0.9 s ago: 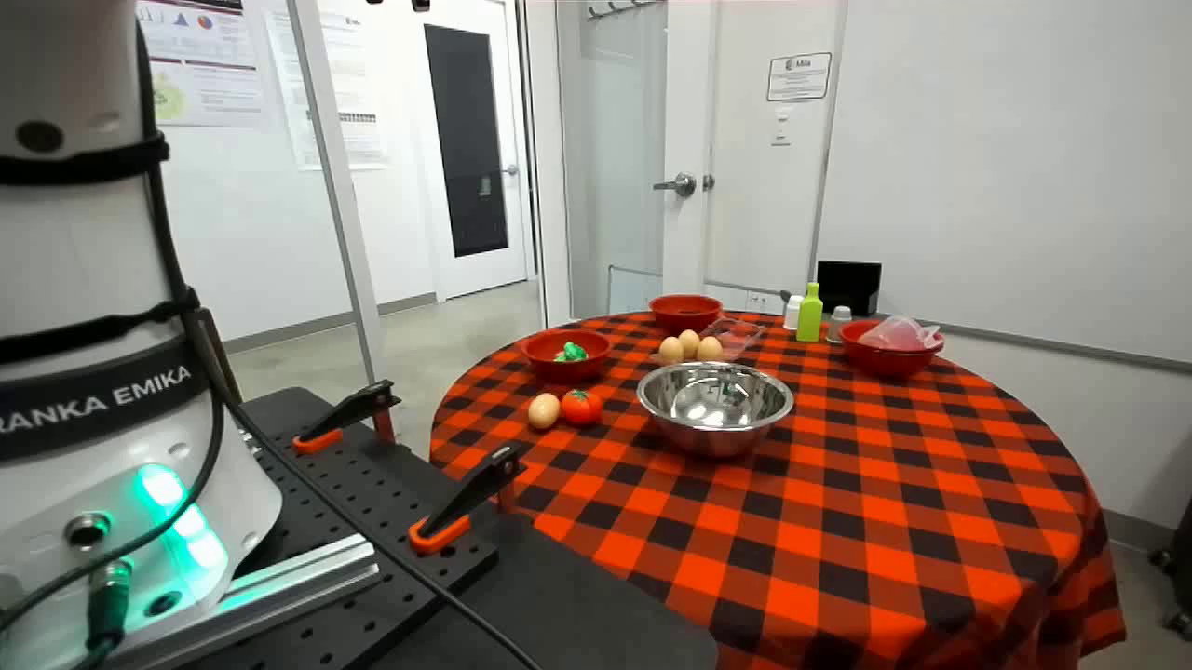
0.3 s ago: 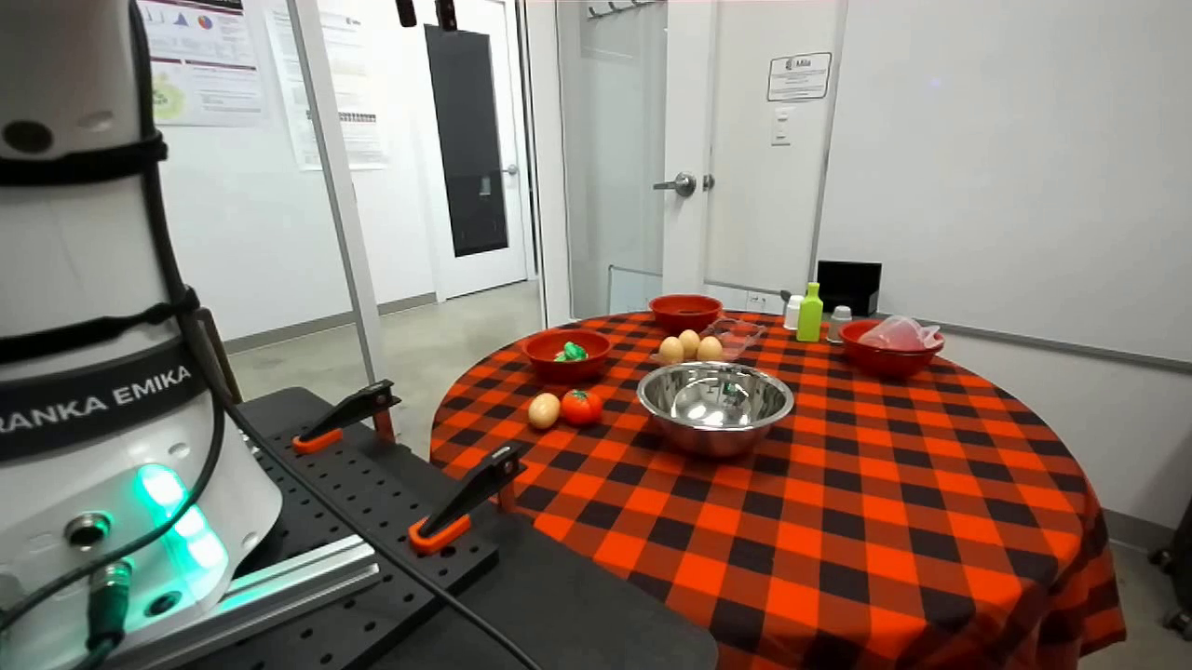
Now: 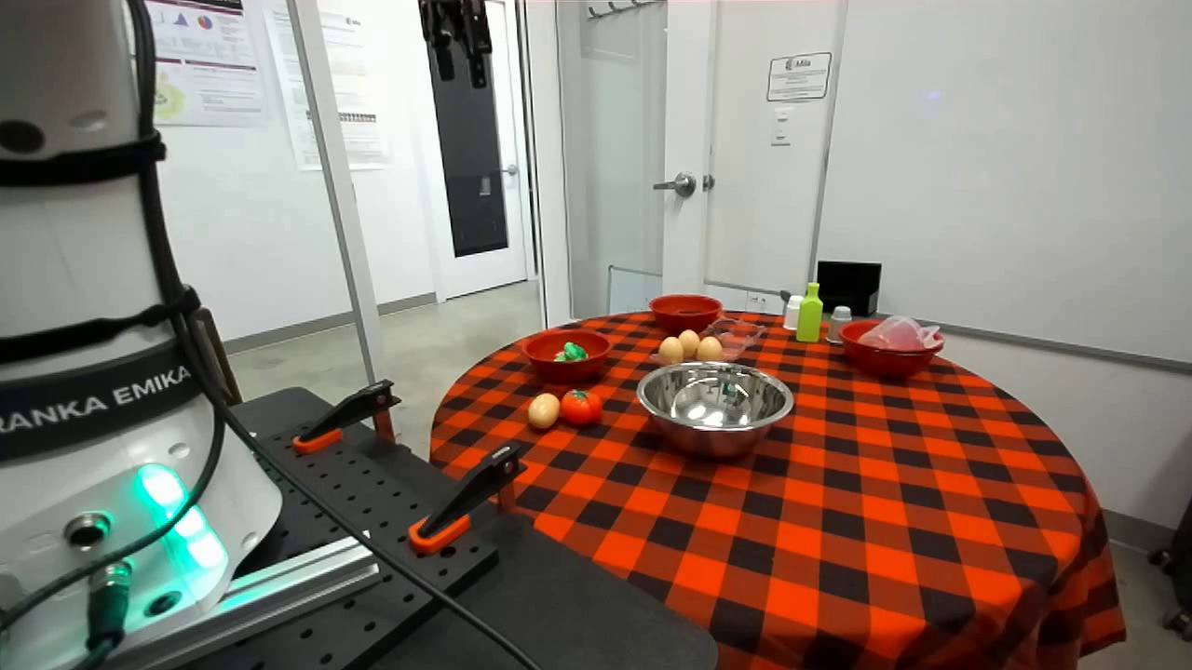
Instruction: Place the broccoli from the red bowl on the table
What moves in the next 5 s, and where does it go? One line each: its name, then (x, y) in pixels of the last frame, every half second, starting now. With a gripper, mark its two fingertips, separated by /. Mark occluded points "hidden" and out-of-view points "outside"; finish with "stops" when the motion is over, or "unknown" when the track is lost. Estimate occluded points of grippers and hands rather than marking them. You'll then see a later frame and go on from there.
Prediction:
green toy broccoli: (570, 354) (570, 354) (570, 354) (570, 354) (570, 354) (570, 354) (571, 354) (571, 354) (574, 351) (579, 335) (583, 301)
gripper: (480, 91)/(450, 80) (496, 187)/(476, 175) (517, 242)/(505, 228) (545, 286)/(535, 271) (562, 320)/(556, 303) (560, 343)/(557, 325) (561, 358)/(558, 341) (564, 370)/(561, 354) (565, 370)/(564, 364) (568, 362)/(567, 357) (573, 305)/(571, 300)

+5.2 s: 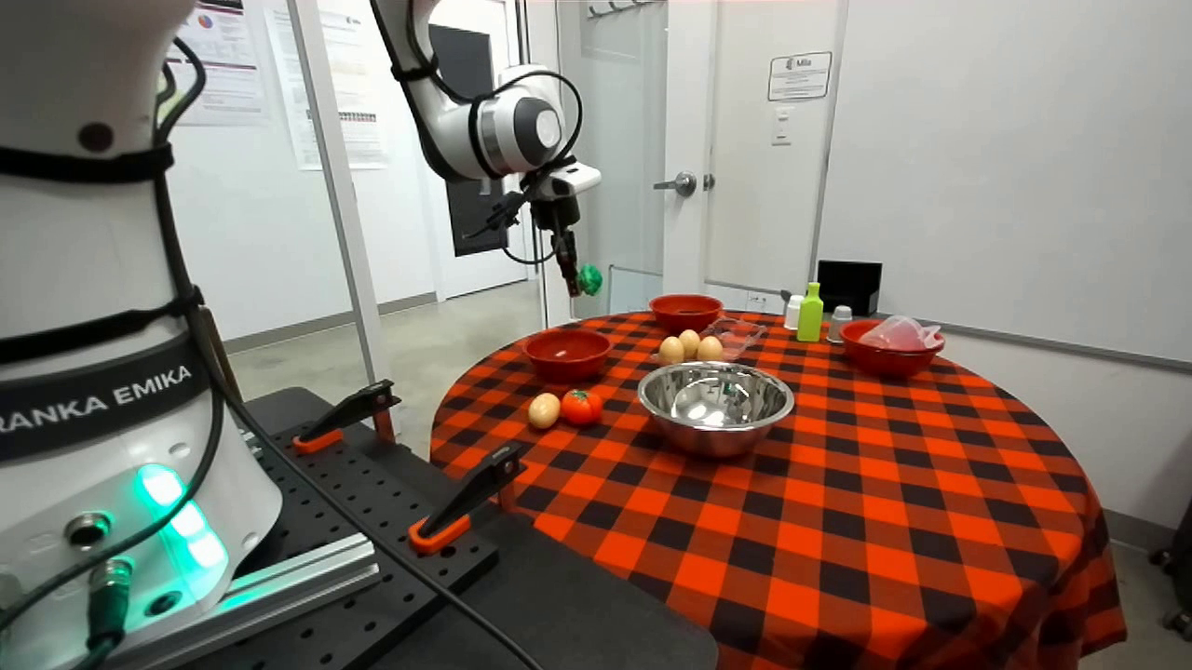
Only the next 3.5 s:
green toy broccoli: (585, 281) (616, 307) (615, 332) (613, 355) (615, 377) (618, 393) stops
gripper: (575, 294)/(574, 289) (603, 321)/(604, 316) (614, 348)/(617, 342) (595, 371)/(599, 365) (596, 396)/(601, 390) (605, 400)/(614, 388) (607, 391)/(623, 366) (612, 349)/(625, 323)

